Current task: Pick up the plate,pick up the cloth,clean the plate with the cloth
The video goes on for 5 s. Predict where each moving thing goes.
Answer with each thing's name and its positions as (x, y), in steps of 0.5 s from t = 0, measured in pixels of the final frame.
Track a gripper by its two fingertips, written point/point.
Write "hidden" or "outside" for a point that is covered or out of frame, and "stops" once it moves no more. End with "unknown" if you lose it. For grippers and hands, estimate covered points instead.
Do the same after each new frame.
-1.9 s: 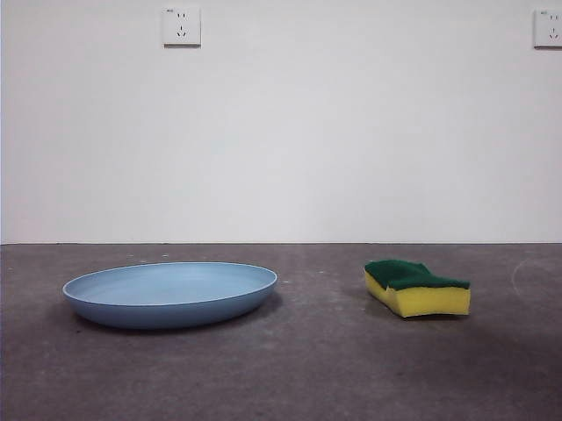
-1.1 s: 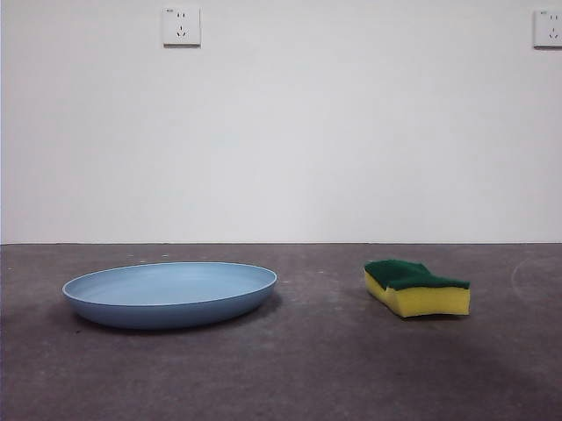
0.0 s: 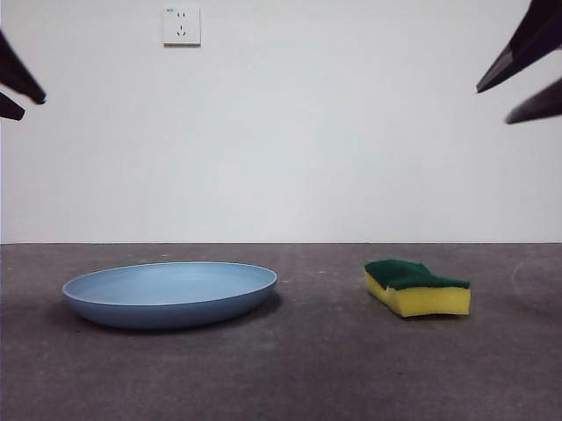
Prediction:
blue plate: (169, 294) (169, 294) (169, 294) (169, 294) (169, 294) (168, 293) (176, 252) (164, 167) (157, 163) (146, 172) (250, 196)
yellow and green sponge: (416, 289) (416, 289) (416, 289) (416, 289) (416, 289) (416, 289) (416, 289) (415, 289) (412, 290) (391, 203) (317, 112)
left gripper: (44, 102)/(22, 118) (85, 117)/(21, 160) (105, 197)/(42, 218) (119, 262)/(58, 274) (119, 289)/(61, 296) (94, 293)/(85, 294) (106, 230)/(98, 233) (91, 150)/(84, 151) (84, 145)/(77, 146) (74, 148)/(67, 150) (170, 171)/(163, 173)
right gripper: (478, 90)/(507, 121) (458, 70)/(529, 144) (460, 75)/(530, 148) (460, 76)/(532, 149) (463, 81)/(537, 155) (460, 82)/(536, 148) (432, 134)/(500, 162) (385, 232)/(441, 236) (400, 270)/(425, 272) (394, 193)/(403, 195) (315, 103)/(325, 106)

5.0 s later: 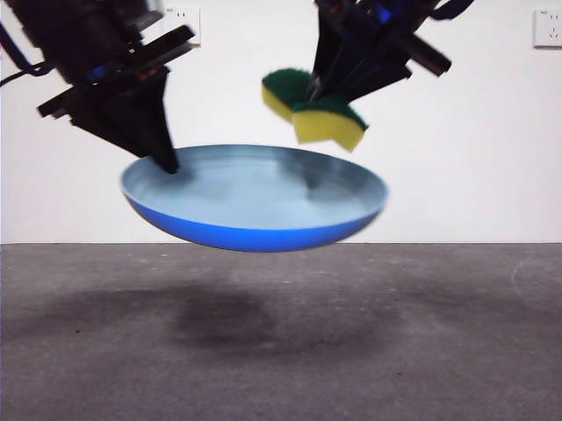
blue plate: (255, 197) (289, 192) (276, 200) (277, 190) (265, 198) (269, 185) (198, 213) (160, 283) (161, 296) stops
yellow and green sponge: (313, 108) (251, 169) (347, 195) (285, 162) (332, 185) (272, 167) (297, 201) (336, 82) (386, 70) (386, 212) (404, 292)
left gripper: (174, 172)/(167, 174) (200, 160)/(194, 162) (187, 168)/(180, 170) (187, 168)/(180, 170) (173, 174)/(166, 176) (179, 167)/(172, 169) (125, 176)/(118, 177) (89, 261)/(82, 262) (114, 291)/(65, 287) (170, 122)/(107, 133) (176, 71)/(111, 83)
right gripper: (312, 99)/(321, 102) (253, 159)/(263, 162) (342, 190)/(352, 192) (289, 156)/(299, 159) (331, 181)/(340, 183) (270, 162)/(281, 165) (292, 195)/(302, 197) (330, 76)/(342, 79) (380, 63)/(392, 65) (380, 205)/(391, 206) (391, 284)/(416, 285)

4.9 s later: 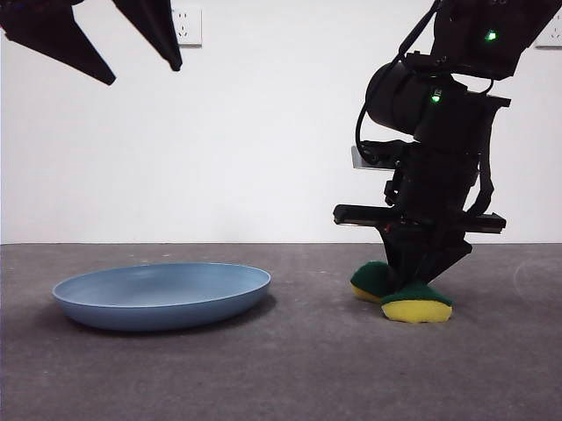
yellow and green sponge: (401, 293) (416, 289) stops
left gripper: (177, 69)/(112, 82) (169, 78)/(104, 87) (140, 86)/(119, 89) (81, 114)/(76, 117) (44, 122)/(40, 127) outside outside outside outside outside outside
right gripper: (398, 287)/(410, 288) (366, 275)/(437, 275) (389, 151)/(429, 155) (423, 93)/(432, 98) (442, 93)/(445, 99) (444, 94)/(448, 100) (444, 94)/(448, 100) (444, 94)/(448, 100) (444, 94)/(448, 100) (522, 91)/(525, 97) outside

